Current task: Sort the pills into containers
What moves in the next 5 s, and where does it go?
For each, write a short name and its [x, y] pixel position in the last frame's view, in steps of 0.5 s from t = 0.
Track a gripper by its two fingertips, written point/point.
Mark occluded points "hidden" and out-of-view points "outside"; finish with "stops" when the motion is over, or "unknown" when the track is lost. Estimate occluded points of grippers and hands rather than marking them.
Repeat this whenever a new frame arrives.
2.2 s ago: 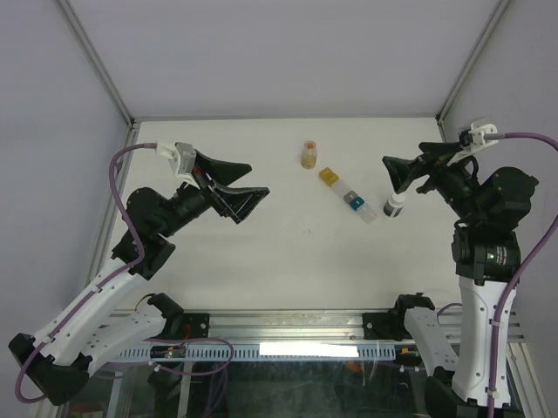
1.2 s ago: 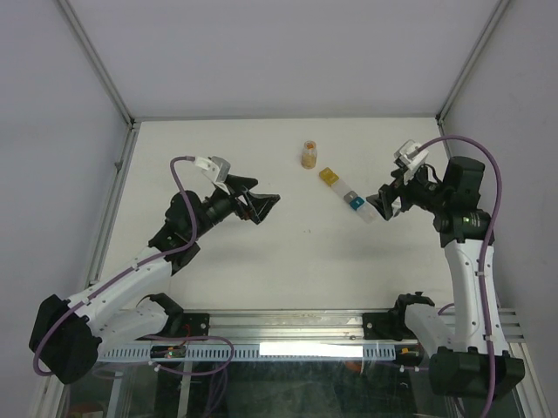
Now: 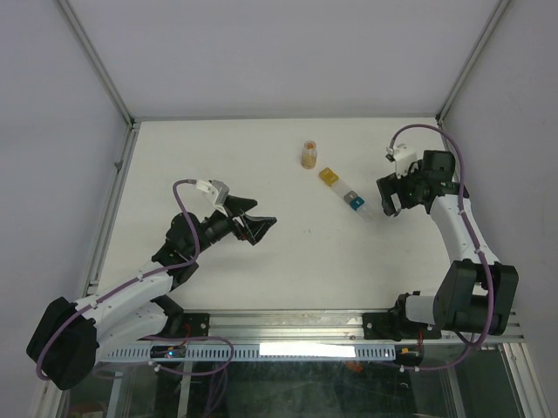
multicoloured pill organizer strip: [348, 195] [348, 195] [348, 195] [348, 195] [344, 200] [334, 212] [320, 237] [313, 252] stops
robot's left gripper: [256, 201]/[275, 217] [256, 203]/[275, 219] [256, 204]/[274, 220] [255, 206]/[273, 223] [254, 208]/[272, 224] [257, 211]/[273, 233] [267, 237]/[275, 270] [282, 239]/[289, 272] [295, 237]/[298, 267] [296, 247]/[297, 266] [296, 251]/[297, 263]
robot's right gripper: [384, 204]/[409, 191] [384, 201]/[409, 189] [367, 195]/[389, 180] [351, 198]/[368, 185] [348, 209]/[359, 200] [344, 214]/[351, 206] [327, 259]/[325, 247] [330, 253]/[327, 226] [340, 262]/[335, 236] [339, 259]/[335, 233] [339, 262]/[334, 238]

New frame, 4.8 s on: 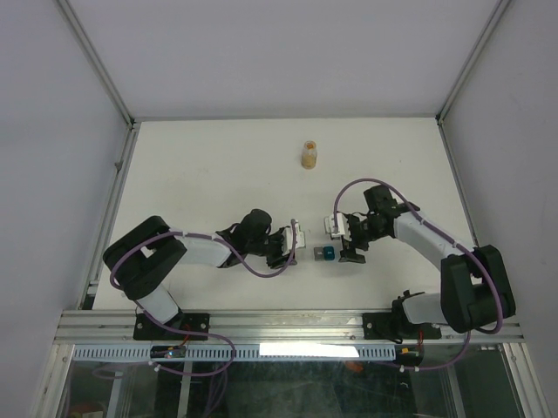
robot's left gripper: [296, 250]/[297, 263] [297, 252]/[298, 264] [296, 252]/[297, 264] [295, 253]/[297, 265] [295, 254]/[297, 266] [295, 254]/[297, 267] [288, 247]/[291, 262] [283, 219]/[298, 247] [276, 157]/[299, 168] [290, 145]/[313, 152] [300, 148]/[317, 154]
robot's right gripper: [339, 260]/[334, 234] [337, 261]/[333, 243] [336, 259]/[334, 247] [336, 259]/[334, 249] [337, 243]/[337, 228] [334, 241]/[336, 232] [341, 222]/[349, 200] [348, 192]/[364, 169] [350, 196]/[365, 181] [351, 192]/[367, 178] [351, 191]/[367, 178]

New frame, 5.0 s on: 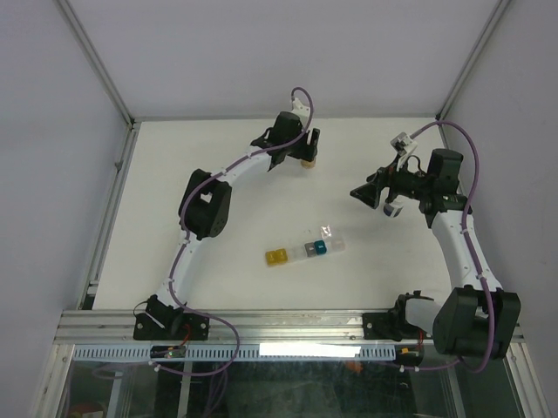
clear bottle of yellow pills: [309, 155] [309, 155] [307, 160] [332, 217] [335, 215] [336, 213] [336, 214] [334, 219] [336, 227] [338, 234] [335, 237]
clear bottle cap with orange centre: hidden hidden [299, 150] [319, 209] [322, 208] [324, 207] [324, 208] [321, 213] [323, 223] [324, 231] [322, 236]
robot's left gripper: [299, 147]/[317, 153] [308, 152]/[317, 155] [303, 157]/[313, 162] [328, 210]/[337, 218] [330, 212]/[340, 216] [334, 211]/[343, 214] [332, 212]/[342, 214] [322, 212]/[342, 220] [305, 209]/[320, 247] [319, 217]/[323, 251] [324, 222]/[326, 246]
robot's right gripper: [351, 191]/[367, 178] [352, 191]/[367, 178] [349, 211]/[360, 185] [343, 234]/[347, 198] [334, 232]/[339, 201] [326, 232]/[330, 208] [327, 230]/[331, 208] [326, 232]/[328, 214] [328, 243]/[327, 224] [334, 248]/[331, 230] [332, 252]/[329, 234]

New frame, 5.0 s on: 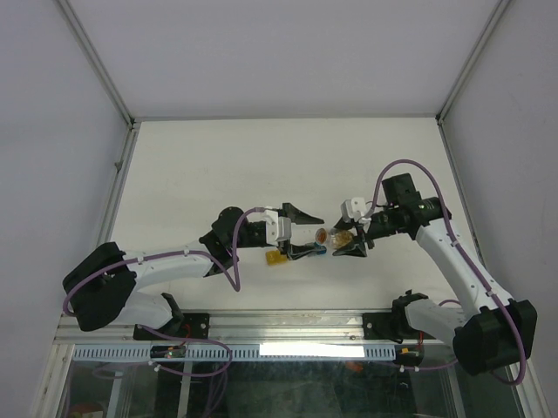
clear bottle of yellow pills: [335, 238] [335, 238] [332, 229] [332, 225] [333, 230] [334, 234] [333, 234] [332, 230] [331, 229] [331, 234] [332, 236]
clear bottle cap with orange centre: [322, 236] [322, 235] [320, 224] [320, 220] [321, 227] [321, 231] [320, 232] [320, 226] [319, 224] [319, 230] [320, 233]
robot's left gripper: [324, 223]/[326, 246] [328, 230]/[328, 243] [322, 218]/[328, 225] [310, 204]/[328, 220] [300, 212]/[311, 246] [318, 220]/[323, 247] [323, 225]/[326, 238] [322, 223]/[329, 231] [314, 216]/[332, 230] [303, 213]/[316, 244] [321, 222]/[324, 246]
robot's right gripper: [332, 253]/[329, 234] [332, 252]/[329, 234] [329, 240]/[328, 222] [329, 237]/[329, 220] [329, 245]/[328, 227] [330, 249]/[327, 231] [329, 250]/[326, 232] [329, 245]/[328, 228] [328, 244]/[327, 227] [329, 250]/[326, 233] [329, 253]/[326, 235]

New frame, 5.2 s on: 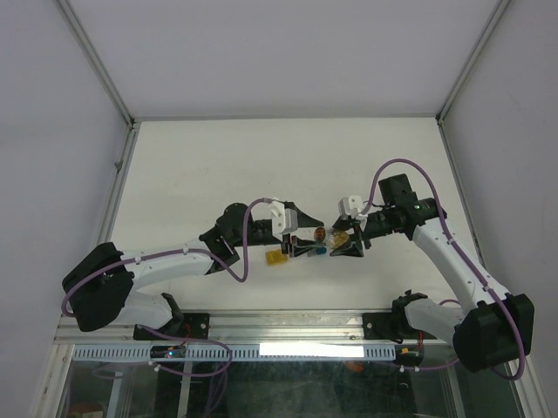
robot's left gripper: [324, 225]/[326, 243] [323, 225]/[326, 235] [319, 220]/[326, 224] [309, 215]/[328, 230] [299, 209]/[310, 240] [319, 216]/[322, 241] [322, 223]/[323, 239] [320, 223]/[323, 235] [315, 222]/[323, 227] [314, 222]/[323, 223] [317, 223]/[325, 223]

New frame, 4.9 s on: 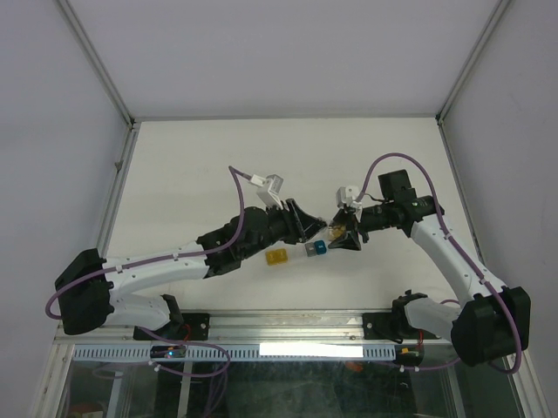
clear bottle of yellow pills: [330, 230] [330, 230] [331, 230] [333, 233] [333, 233] [333, 233] [333, 232] [333, 231] [337, 228] [340, 226] [343, 224]
clear bottle cap with orange centre: [319, 224] [320, 225] [320, 225] [321, 230] [321, 230] [321, 229] [312, 221] [297, 209] [249, 192] hidden hidden
robot's left gripper: [316, 222]/[325, 223] [316, 221]/[332, 221] [303, 214]/[325, 221] [308, 215]/[314, 252] [319, 211]/[321, 244] [325, 217]/[325, 237] [324, 222]/[325, 234] [307, 206]/[312, 213] [236, 195]/[244, 191] [198, 201]/[206, 193] [199, 212]/[212, 199]
robot's right gripper: [328, 245]/[326, 228] [329, 245]/[327, 228] [330, 244]/[329, 228] [331, 249]/[329, 232] [331, 250]/[328, 233] [331, 249]/[329, 233] [330, 247]/[328, 231] [329, 247]/[328, 232] [333, 242]/[333, 226] [335, 241]/[335, 224] [337, 238]/[337, 221]

